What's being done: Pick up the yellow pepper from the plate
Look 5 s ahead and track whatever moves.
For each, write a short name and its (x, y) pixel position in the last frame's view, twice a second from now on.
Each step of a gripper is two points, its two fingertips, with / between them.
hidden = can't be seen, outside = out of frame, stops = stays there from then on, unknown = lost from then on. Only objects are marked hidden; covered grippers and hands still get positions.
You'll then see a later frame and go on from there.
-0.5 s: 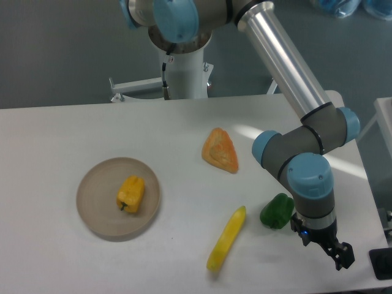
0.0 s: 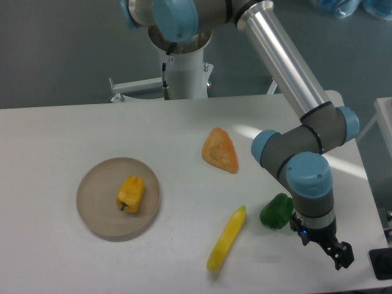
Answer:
yellow pepper: (130, 194) (130, 194) (130, 194) (130, 194) (130, 194) (130, 194) (130, 194) (130, 194) (129, 195) (130, 195) (153, 192)
gripper: (343, 269)/(310, 245) (334, 252)/(299, 230) (275, 209)/(239, 192) (199, 184)/(164, 172) (166, 193)/(133, 182) (157, 194)/(127, 182) (150, 193)/(121, 180) (145, 194)/(116, 181) (141, 194)/(125, 187) (139, 194)/(126, 188) (157, 192)/(144, 185)

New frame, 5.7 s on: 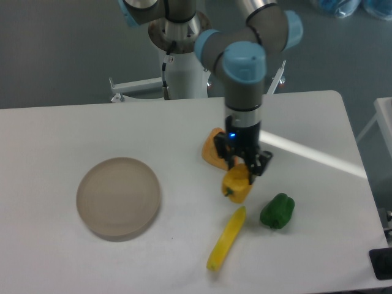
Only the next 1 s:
yellow pepper: (237, 183) (256, 184) (258, 187)
gripper: (251, 181)/(237, 173) (268, 183)/(253, 176) (268, 185)/(253, 178)

